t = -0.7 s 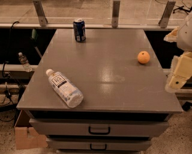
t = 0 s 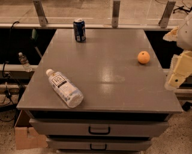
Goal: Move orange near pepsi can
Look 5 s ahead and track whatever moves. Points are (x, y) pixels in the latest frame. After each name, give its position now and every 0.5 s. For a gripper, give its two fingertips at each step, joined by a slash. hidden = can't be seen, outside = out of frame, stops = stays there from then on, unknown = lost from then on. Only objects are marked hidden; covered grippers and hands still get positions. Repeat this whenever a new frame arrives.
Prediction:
orange: (144, 57) (144, 57) (144, 57) (144, 57) (144, 57) (144, 57) (144, 57) (142, 58) (140, 55) (137, 50) (134, 46)
robot gripper: (169, 88)/(164, 38) (163, 76)/(161, 35) (157, 69)/(158, 37) (153, 68)/(155, 42) (151, 69)/(154, 46) (149, 69)/(152, 48) (148, 68)/(149, 50) (143, 66)/(145, 54) (140, 61)/(141, 51) (138, 55)/(139, 45) (134, 52)/(136, 42)

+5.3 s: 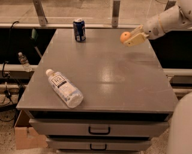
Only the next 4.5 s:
orange: (126, 38) (115, 30) (106, 27) (100, 29) (95, 31) (93, 32) (91, 33) (91, 38) (94, 39) (94, 39)
robot gripper: (125, 44)/(128, 34) (114, 37)/(117, 27) (104, 33)/(108, 25) (98, 34)/(102, 27) (93, 36)/(97, 29) (91, 37)/(94, 30) (89, 38)/(93, 30) (87, 40)/(93, 31) (86, 41)/(94, 32) (95, 37)/(101, 30)

